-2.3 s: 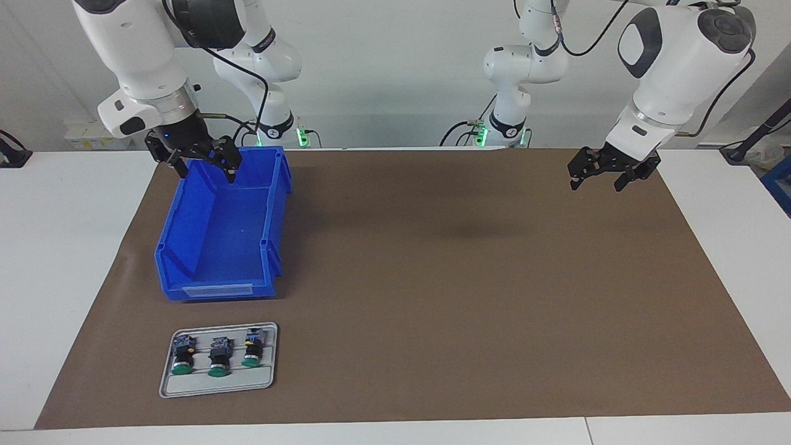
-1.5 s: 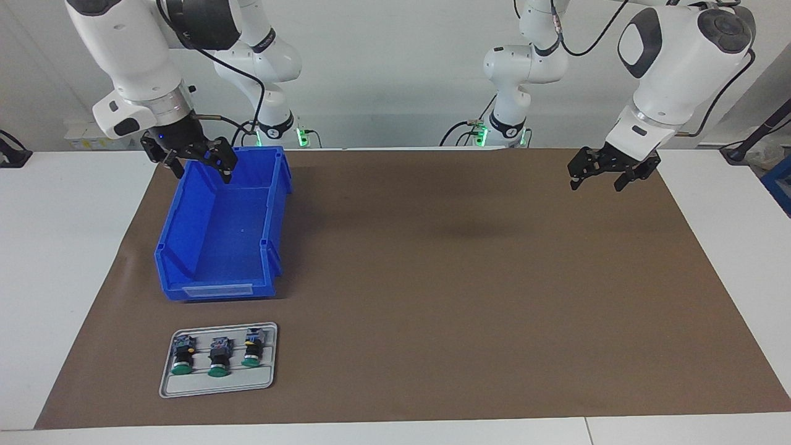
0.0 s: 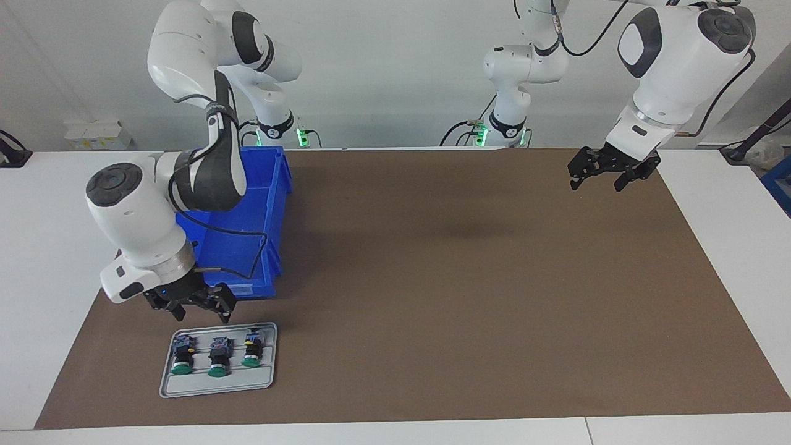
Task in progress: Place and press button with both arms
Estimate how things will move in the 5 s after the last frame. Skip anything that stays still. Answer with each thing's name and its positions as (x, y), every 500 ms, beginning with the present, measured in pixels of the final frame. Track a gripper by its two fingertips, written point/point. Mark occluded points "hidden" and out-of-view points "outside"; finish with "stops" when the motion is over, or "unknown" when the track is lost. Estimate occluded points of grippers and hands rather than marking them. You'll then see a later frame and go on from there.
green push button: (220, 357) (220, 357) (220, 357) (219, 357) (213, 358) (208, 358) (250, 332) (333, 292) (383, 266) (403, 250) (423, 233)
robot's right gripper: (183, 316)/(225, 318) (186, 345)/(226, 344) (188, 353)/(227, 349) (198, 356)/(234, 352) (211, 356)/(229, 353) (203, 351)/(220, 351) (248, 319)/(264, 323) (335, 287)/(346, 297) (407, 242)/(417, 252) (421, 231)/(427, 242) (438, 234)/(441, 245)

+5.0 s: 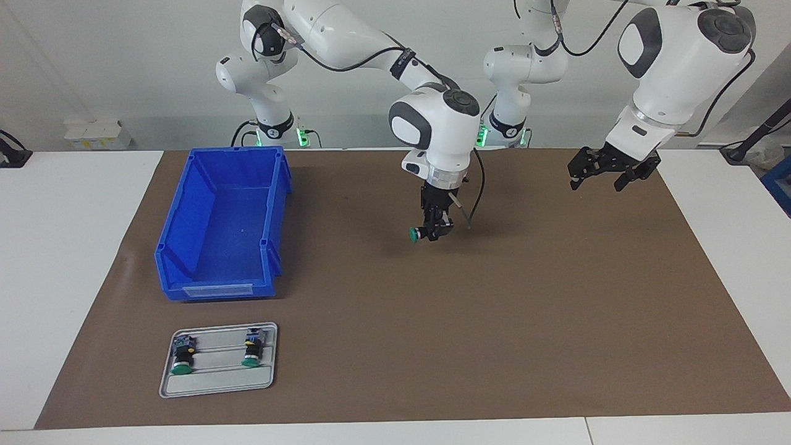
green push button: (424, 232) (431, 236) (438, 240) (446, 245) stops
robot's left gripper: (576, 186)/(617, 187) (576, 186)/(617, 187) (575, 186)/(616, 187) (566, 185)/(608, 187) (540, 202)/(583, 205) (512, 195)/(555, 208) (470, 201)/(499, 227) (451, 211)/(466, 240) (440, 214)/(447, 241) (432, 222)/(438, 249) (432, 229)/(438, 255)
robot's right gripper: (439, 234)/(442, 245) (452, 234)/(454, 245) (450, 238)/(451, 248) (450, 235)/(451, 251) (445, 226)/(452, 250) (387, 219)/(403, 243) (314, 203)/(338, 224) (234, 188)/(269, 200) (198, 173)/(241, 179) (199, 172)/(243, 176) (202, 171)/(246, 173)

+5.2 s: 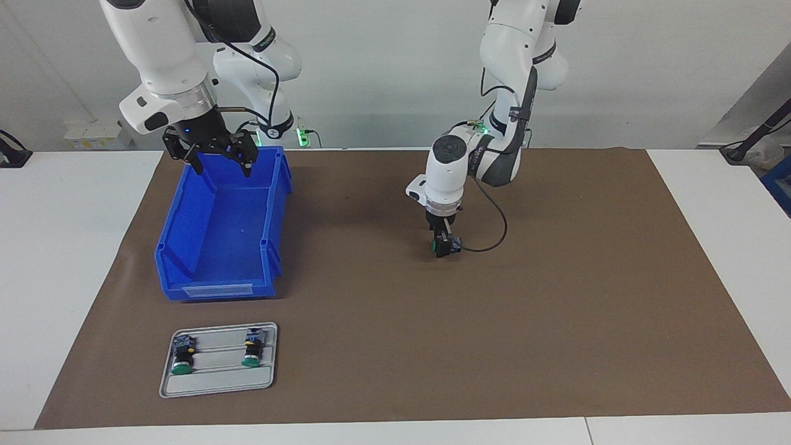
green push button: (446, 245) (448, 246) (449, 248) (454, 253) (476, 250) (508, 242) (520, 237) (507, 236) (493, 235) (481, 242) (457, 237)
robot's left gripper: (432, 230)/(439, 255) (434, 236)/(442, 256) (440, 245)/(443, 254) (447, 256)/(453, 264) (466, 252)/(475, 260) (507, 241)/(515, 252) (508, 238)/(516, 248) (499, 230)/(507, 239) (482, 232)/(490, 241) (466, 246)/(475, 255) (446, 239)/(454, 248)

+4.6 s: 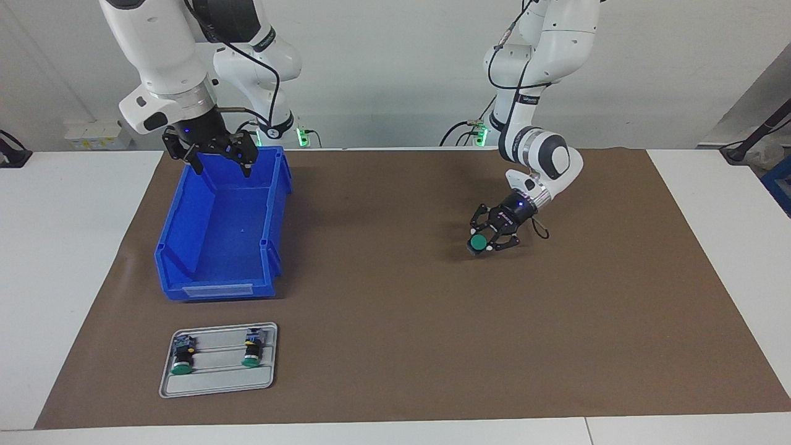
green push button: (480, 244) (453, 236) (450, 231) stops
robot's left gripper: (462, 246)/(470, 255) (444, 237)/(451, 246) (440, 227)/(447, 236) (439, 220)/(451, 238) (441, 218)/(459, 242) (456, 229)/(475, 251) (503, 245)/(527, 269) (533, 253)/(562, 280) (539, 232)/(566, 263) (541, 210)/(570, 239) (537, 203)/(574, 223)

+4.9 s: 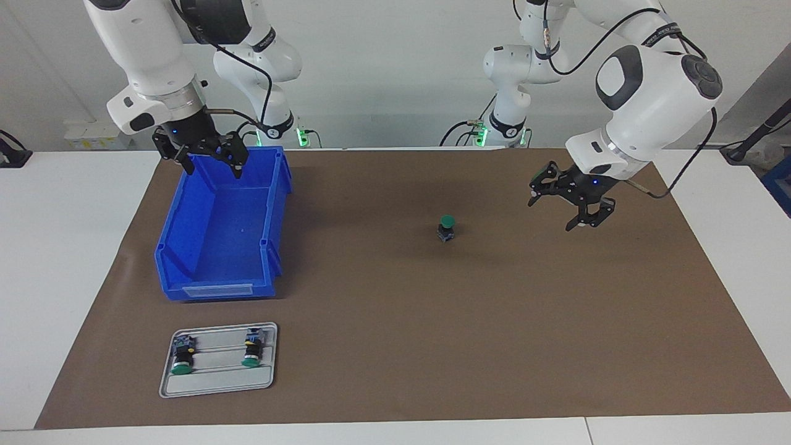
robot's left gripper: (532, 205)/(567, 228) (556, 192)/(597, 202) (497, 193)/(526, 196) (465, 220)/(469, 221) (450, 222)/(453, 223) (443, 218)/(446, 219) (442, 218)/(447, 219) (450, 209)/(459, 210) (546, 204)/(560, 205) (581, 182)/(613, 182) (579, 180)/(619, 181)
robot's right gripper: (193, 171)/(237, 175) (194, 171)/(237, 174) (194, 171)/(238, 174) (194, 171)/(238, 174) (194, 171)/(238, 174) (194, 171)/(238, 175) (194, 171)/(238, 175) (194, 172)/(238, 175) (226, 175)/(265, 184) (308, 180)/(338, 197) (375, 191)/(398, 211)

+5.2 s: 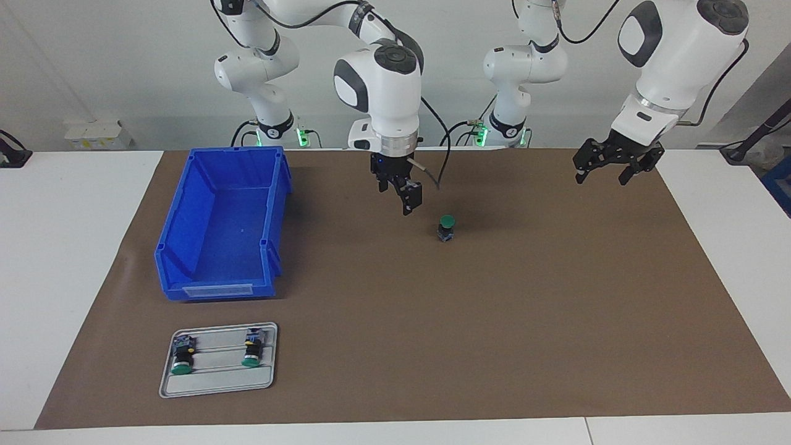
green push button: (446, 229) (446, 229) (446, 229) (446, 229) (446, 227) (446, 224) (402, 216) (336, 213) (268, 214) (232, 233) (216, 260)
robot's right gripper: (395, 193)/(416, 215) (426, 202)/(444, 225) (440, 218)/(458, 240) (439, 224)/(456, 243) (443, 230)/(451, 239) (445, 224)/(454, 233) (399, 214)/(411, 223) (340, 209)/(355, 217) (259, 213)/(276, 217) (213, 245)/(231, 245) (211, 263)/(228, 263)

